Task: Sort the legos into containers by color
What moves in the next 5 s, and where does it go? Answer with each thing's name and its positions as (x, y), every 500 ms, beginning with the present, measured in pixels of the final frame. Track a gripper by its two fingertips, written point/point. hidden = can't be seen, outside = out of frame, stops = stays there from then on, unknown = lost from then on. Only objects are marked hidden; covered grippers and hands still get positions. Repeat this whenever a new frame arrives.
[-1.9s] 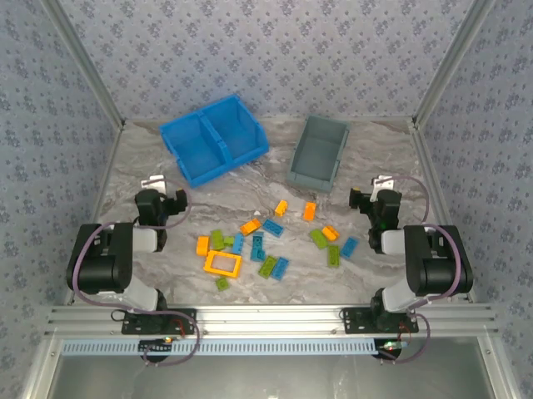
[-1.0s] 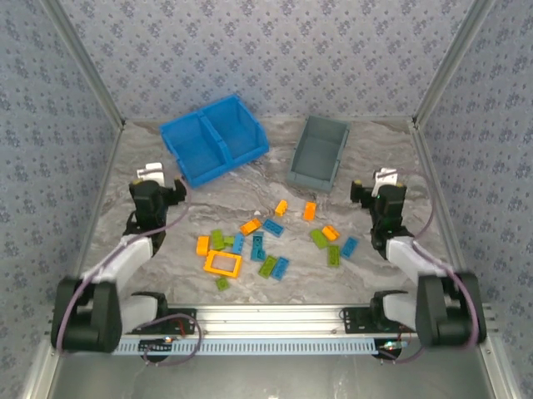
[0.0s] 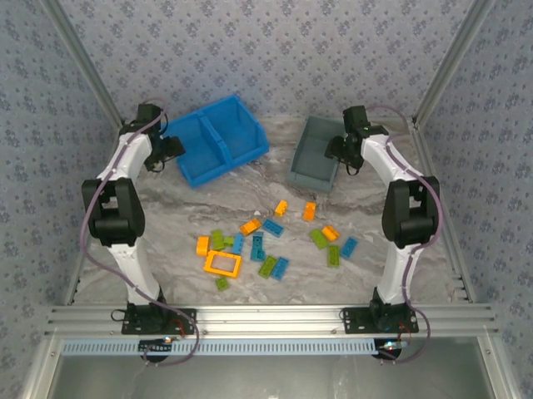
blue double bin: (214, 140) (228, 150) (241, 160) (248, 171) (247, 171) (244, 165) stops
gray bin: (318, 154) (320, 157) (321, 160) (322, 169) (321, 170) (319, 166) stops
small orange brick: (281, 208) (281, 208) (281, 209) (283, 214) (285, 219) stops
blue brick: (349, 247) (349, 247) (349, 247) (349, 247) (349, 247) (349, 247) (349, 247) (349, 247) (348, 247) (346, 238) (343, 221)
robot's left gripper: (158, 164)/(178, 153) (175, 159)/(179, 158) (189, 162)/(191, 162) (203, 177)/(206, 177) (202, 173)/(205, 173) (197, 167)/(200, 167) (200, 167)/(203, 167) (185, 145)/(211, 143) (251, 231)/(277, 247) (264, 246)/(291, 263) (263, 232)/(293, 247)
robot's right gripper: (332, 155)/(348, 162) (336, 156)/(346, 159) (345, 158)/(348, 158) (342, 169)/(344, 169) (341, 169)/(343, 169) (342, 166)/(344, 166) (334, 166)/(341, 166) (350, 163)/(368, 168) (348, 234)/(366, 245) (344, 240)/(356, 248) (341, 213)/(348, 216)

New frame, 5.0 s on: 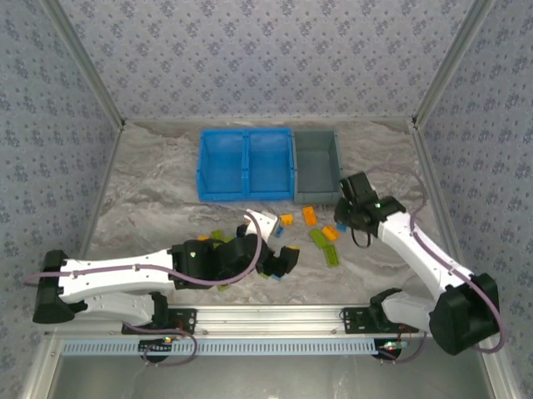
blue brick: (343, 221) (319, 170) (317, 182) stops
orange window frame brick: hidden (222, 263) (222, 263) (223, 264) (224, 264) (226, 265) (234, 245) (223, 185) (225, 167) hidden hidden
robot's left gripper: (264, 233)/(294, 247) (224, 227)/(254, 231) (203, 258)/(219, 255) (211, 269)/(222, 259) (211, 274)/(217, 265) (215, 271)/(218, 266) (220, 255)/(222, 253) (205, 181)/(207, 180) (218, 162)/(219, 161) (220, 157)/(221, 157) (218, 159)/(229, 159)
robot's right gripper: (342, 215)/(349, 217) (315, 171)/(325, 173) (310, 167)/(325, 169) (295, 220)/(312, 217) (286, 245)/(302, 239) (284, 247)/(300, 241) (283, 248)/(299, 243) (260, 226)/(279, 217) (245, 207)/(265, 199) (257, 206)/(277, 200) (269, 214)/(289, 210)

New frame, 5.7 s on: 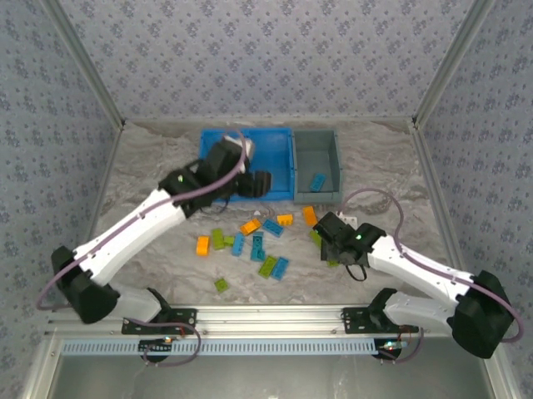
green brick: (331, 255) (331, 255) hidden hidden hidden (276, 185) stops
robot's left gripper: (239, 175)/(264, 178) (250, 243)/(274, 255) (217, 236)/(243, 241) (201, 243)/(225, 244) (194, 251)/(216, 248) (191, 258)/(214, 256) (196, 253)/(210, 252) (196, 236)/(205, 236) (212, 164)/(221, 164) (210, 154)/(219, 154) (207, 158)/(221, 159)
robot's right gripper: (329, 250)/(351, 252) (324, 258)/(338, 259) (300, 236)/(310, 235) (267, 182)/(276, 182) (260, 180)/(277, 179) (265, 236)/(283, 229) (271, 244)/(288, 238) (262, 240)/(279, 233) (259, 194)/(281, 189) (259, 184)/(281, 180) (266, 191)/(287, 188)

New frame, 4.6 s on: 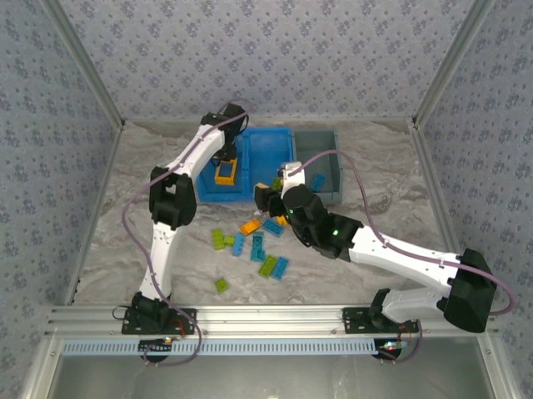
blue brick: (280, 268) (280, 268) (280, 268) (280, 268) (280, 268) (280, 268) (279, 268) (279, 268) (286, 256) (313, 204) (310, 183)
robot's left gripper: (210, 156)/(219, 157) (208, 158)/(222, 160) (206, 149)/(226, 149) (223, 226)/(246, 229) (225, 256)/(246, 260) (228, 256)/(249, 261) (227, 254)/(247, 259) (227, 254)/(248, 259) (229, 254)/(250, 259) (275, 222)/(299, 232) (296, 220)/(321, 233)
robot's right gripper: (260, 185)/(282, 181) (268, 192)/(289, 189) (292, 197)/(314, 196) (282, 243)/(301, 238) (283, 255)/(302, 261) (280, 255)/(296, 267) (277, 258)/(291, 269) (274, 260)/(286, 270) (285, 259)/(292, 264) (316, 193)/(323, 197) (307, 180)/(314, 184)

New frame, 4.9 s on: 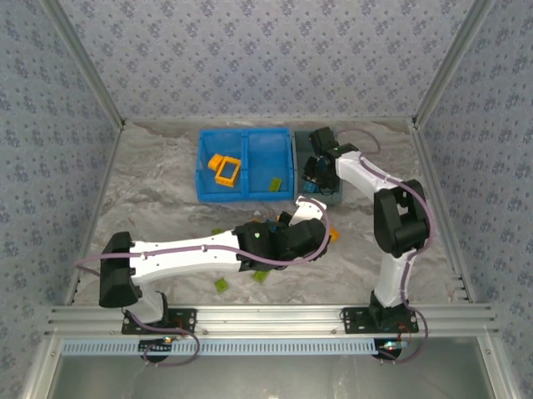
robot's left gripper: (297, 221)/(322, 233) (293, 219)/(318, 232) (228, 249)/(253, 251) (206, 288)/(228, 279) (217, 287)/(227, 282) (242, 238)/(250, 236) (263, 189)/(271, 188) (256, 187)/(271, 188) (262, 177)/(282, 178) (233, 228)/(255, 231) (207, 250)/(226, 250)
robot's right gripper: (308, 178)/(316, 182) (302, 179)/(316, 186) (291, 183)/(309, 185) (273, 281)/(287, 268) (272, 276)/(287, 263) (288, 240)/(307, 230) (304, 215)/(327, 211) (305, 217)/(327, 214) (311, 220)/(334, 217) (286, 240)/(307, 234) (273, 242)/(290, 233)

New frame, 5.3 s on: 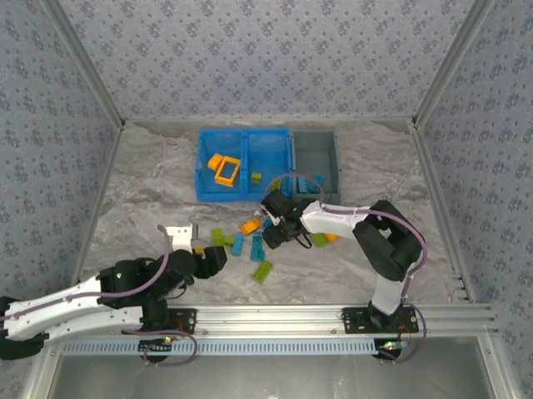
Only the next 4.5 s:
blue brick: (272, 227) hidden (289, 211) hidden (311, 171) (306, 170) stops
robot's left gripper: (204, 249)/(224, 249) (206, 251)/(226, 250) (227, 241)/(249, 243) (281, 208)/(307, 215) (282, 213)/(307, 221) (246, 211)/(269, 217) (259, 212)/(279, 226) (270, 210)/(284, 220) (276, 216)/(281, 219) (231, 187)/(238, 189)
robot's right gripper: (272, 239)/(288, 229) (270, 233)/(279, 227) (284, 221)/(293, 217) (308, 167)/(317, 168) (304, 166)/(319, 168) (304, 155)/(322, 156) (311, 230)/(329, 226) (324, 233)/(342, 229) (322, 231)/(341, 228) (289, 227)/(308, 220)

